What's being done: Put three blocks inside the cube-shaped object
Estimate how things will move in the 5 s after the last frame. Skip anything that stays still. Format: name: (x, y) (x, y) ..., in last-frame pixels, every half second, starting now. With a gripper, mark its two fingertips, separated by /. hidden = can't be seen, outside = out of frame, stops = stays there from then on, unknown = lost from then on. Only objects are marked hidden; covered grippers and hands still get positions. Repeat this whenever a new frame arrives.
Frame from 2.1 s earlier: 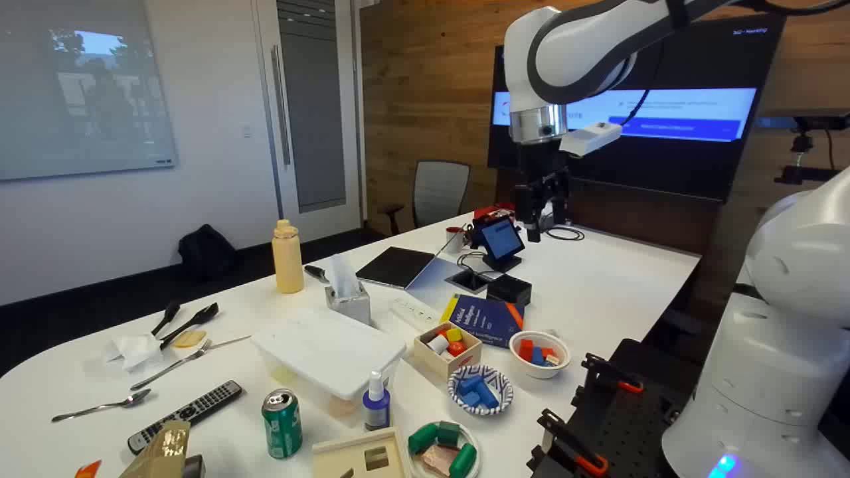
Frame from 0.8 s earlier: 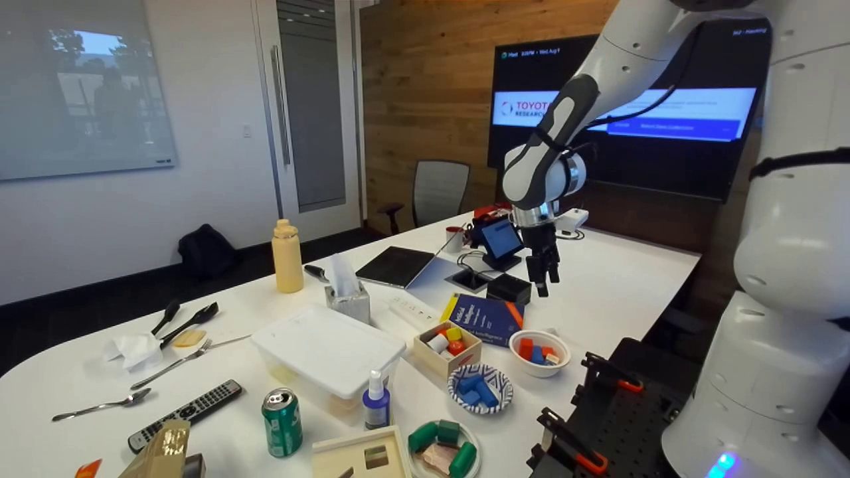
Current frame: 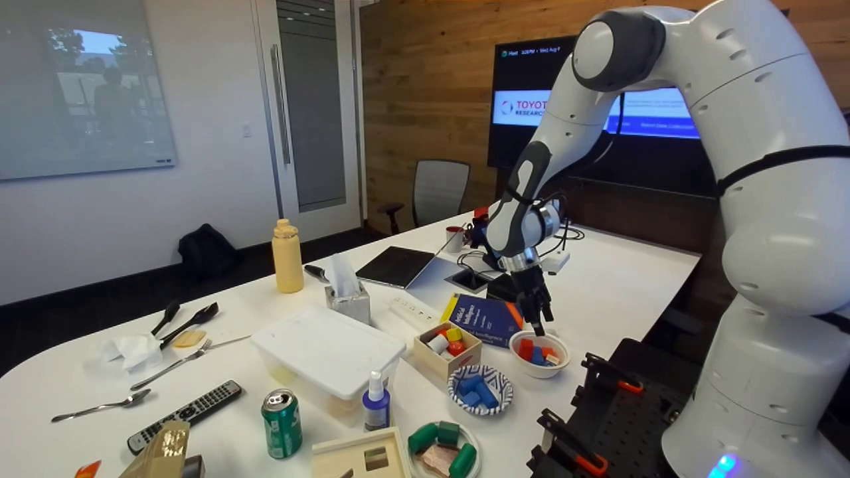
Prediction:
long red block: (526, 351) (526, 351) (526, 351) (526, 351) (525, 351) (526, 350) (529, 349) (533, 347) (524, 320) (500, 297) (472, 307)
gripper: (549, 321)/(542, 335) (542, 329)/(536, 343) (542, 331)/(537, 346) (540, 331)/(535, 345) (539, 335)/(534, 350) (533, 340)/(528, 355) (529, 344)/(526, 355) (534, 343)/(532, 349) (528, 311)/(527, 318) (496, 283)/(499, 290) (463, 295)/(468, 303)

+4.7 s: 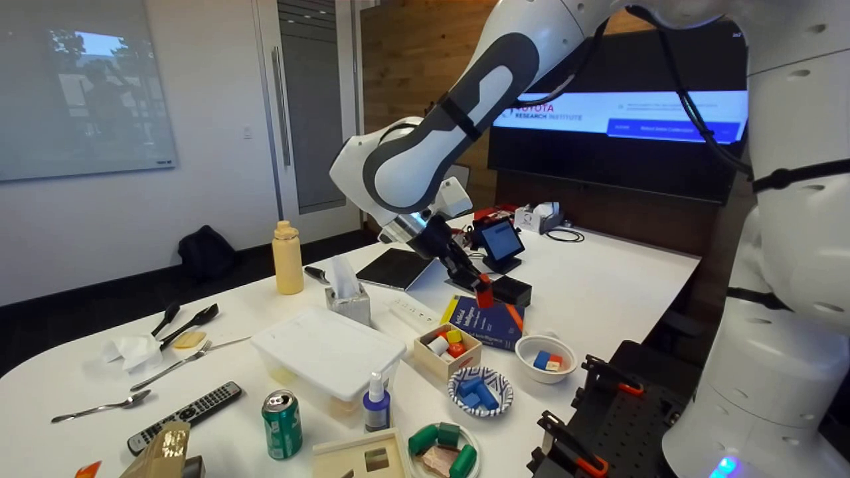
long red block: (485, 292) (460, 320) (444, 324) (403, 347) (380, 397) (379, 420) (381, 439) (381, 447) (378, 448) (377, 454) hidden
gripper: (480, 280)/(484, 288) (452, 309)/(458, 317) (448, 311)/(453, 318) (396, 332)/(403, 343) (375, 380)/(381, 394) (375, 414)/(380, 430) (379, 429)/(384, 446) (379, 431)/(382, 448) (376, 429)/(379, 446) (372, 433)/(376, 459) (385, 378)/(390, 425)

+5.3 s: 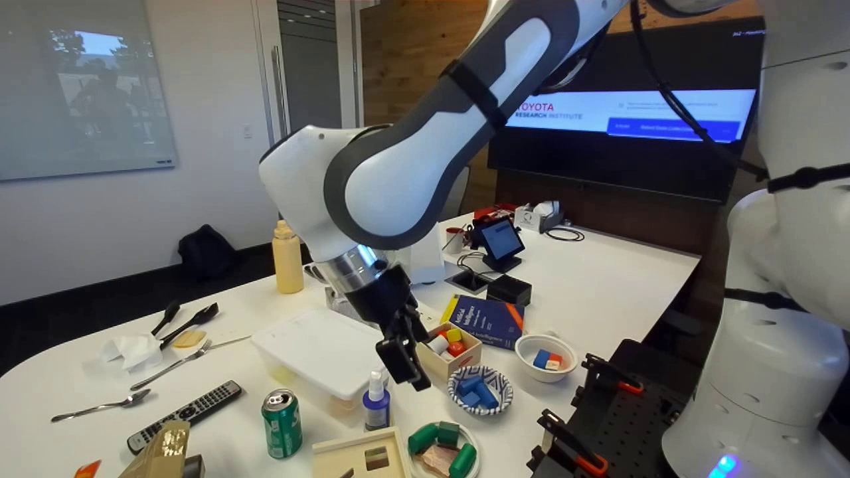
gripper: (420, 343)/(421, 386) (424, 338)/(426, 380) (489, 274)/(483, 303) (534, 260)/(523, 282) (530, 283)/(520, 303) (529, 290)/(518, 309) (550, 314)/(537, 332) (556, 332)/(542, 350) (560, 348)/(546, 366) (560, 357)/(550, 370) (559, 362)/(552, 371)

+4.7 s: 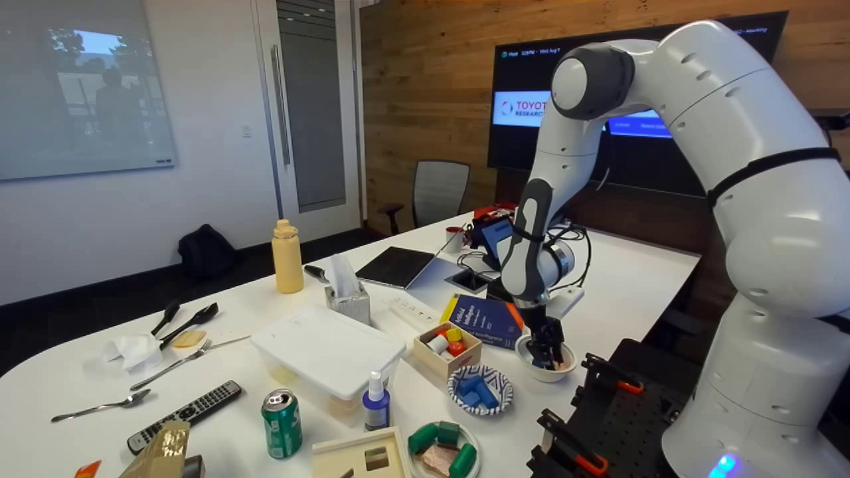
wooden block with blue face: (552, 365) (552, 365) (551, 368) (551, 370) (552, 369) (550, 359) (534, 320) (513, 326) (486, 362) (457, 402) (426, 420)
gripper: (559, 362)/(552, 371) (559, 362)/(551, 372) (554, 360)/(546, 373) (553, 364)/(547, 373) (556, 365)/(551, 372) (553, 352)/(548, 359) (539, 312)/(534, 319) (509, 303)/(508, 311) (493, 346)/(497, 360) (460, 387)/(466, 405) (429, 397)/(435, 416)

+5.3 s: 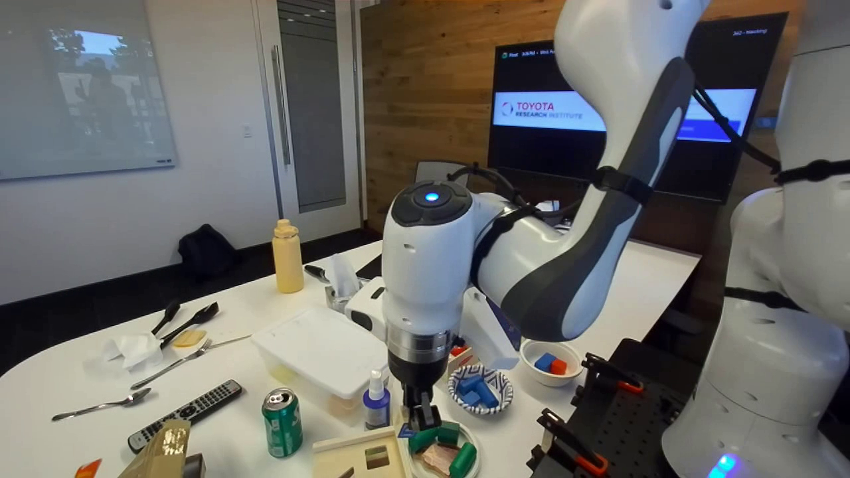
wooden block with blue face: (406, 426) (380, 447) (372, 453) (374, 457) (379, 460) (383, 463) (386, 469) (390, 473) stops
wooden shape sorter cube: (359, 462) (359, 462) (359, 462) (359, 462) (362, 462) (367, 464) (369, 468) (374, 471) stops
gripper: (408, 405)/(414, 425) (379, 425)/(383, 444) (370, 429)/(374, 448) (372, 430)/(376, 450) (381, 430)/(384, 450) (386, 433)/(389, 453) (387, 440)/(390, 461) (395, 466)/outside (400, 443)/outside (452, 341)/(443, 381) (519, 288)/(499, 310)

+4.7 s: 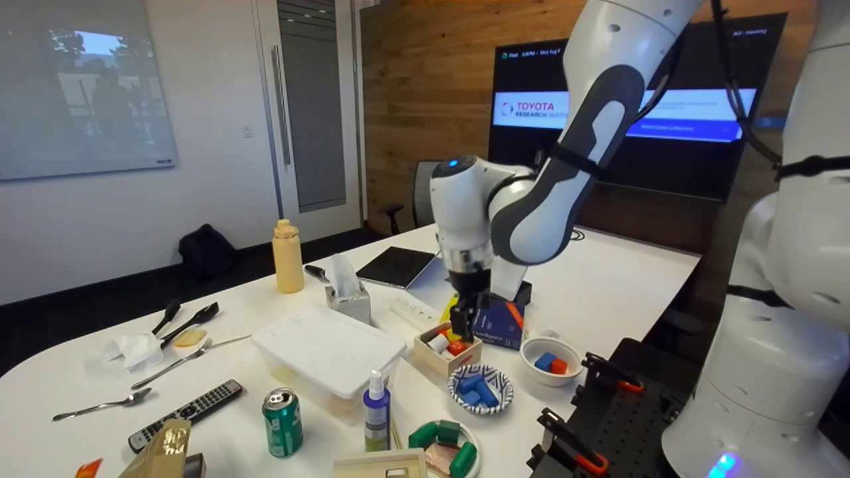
small red cube: (559, 368) (559, 368) (559, 368) (559, 368) (559, 368) (559, 368) (559, 368) (559, 367) (560, 366) (556, 363) (542, 346)
gripper: (483, 310)/(468, 340) (550, 276)/(528, 293) (576, 286)/(559, 300) (574, 288)/(558, 302) (563, 294)/(547, 309) (572, 320)/(555, 336) (573, 339)/(556, 357) (571, 351)/(555, 370) (568, 358)/(555, 375) (559, 364)/(554, 371) (549, 338)/(545, 346)

